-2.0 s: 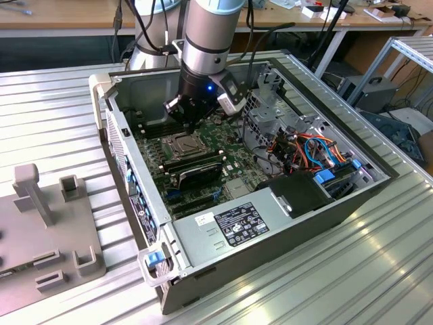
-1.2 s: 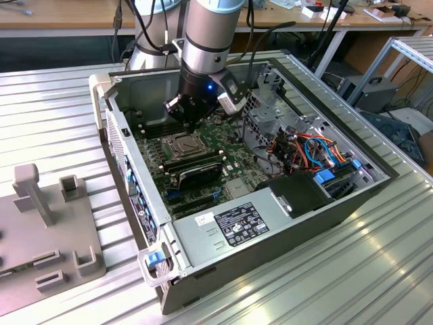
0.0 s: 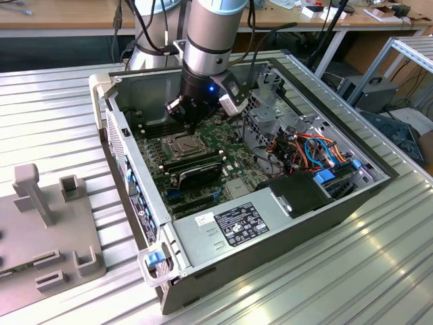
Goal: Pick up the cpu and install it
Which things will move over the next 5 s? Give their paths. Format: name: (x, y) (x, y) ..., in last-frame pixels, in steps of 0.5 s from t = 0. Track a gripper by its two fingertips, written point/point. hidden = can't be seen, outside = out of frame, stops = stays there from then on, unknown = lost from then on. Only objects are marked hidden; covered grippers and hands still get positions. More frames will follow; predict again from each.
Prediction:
gripper: (191, 132)/(190, 132) (193, 133)/(193, 133) (195, 136)/(195, 136) (196, 137)/(196, 137) (197, 138)/(196, 138) (197, 138)/(196, 138) (198, 140)/(197, 140) (199, 141)/(198, 141) (199, 142)/(198, 142) stops

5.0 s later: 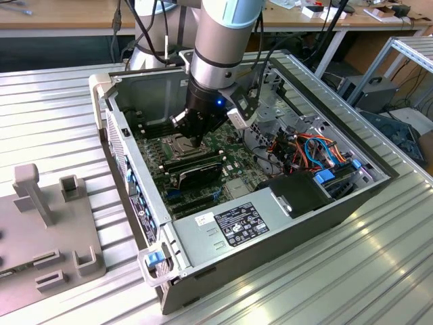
gripper: (196, 143)/(195, 143) (195, 143)/(195, 143) (195, 143)/(195, 143) (194, 144)/(194, 144) (191, 144)/(191, 145) (189, 145)/(189, 145) (187, 146)/(187, 146) (185, 147)/(185, 147) stops

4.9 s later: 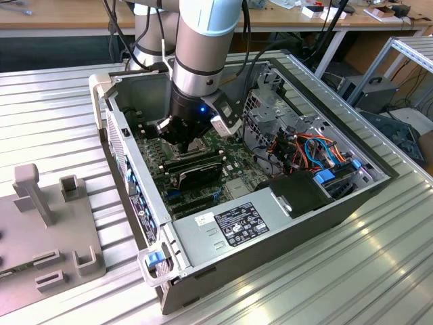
gripper: (183, 149)/(182, 149) (181, 151)/(181, 151) (180, 153)/(180, 153) (180, 153)/(179, 154) (178, 155)/(178, 155) (178, 156)/(178, 156) stops

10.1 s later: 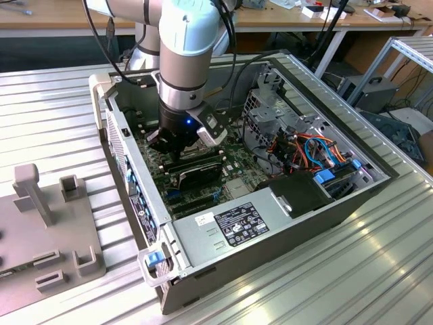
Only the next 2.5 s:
gripper: (175, 157)/(175, 157) (176, 152)/(176, 152) (182, 151)/(182, 151) (190, 149)/(189, 149) (193, 147)/(193, 147) (191, 142)/(191, 142)

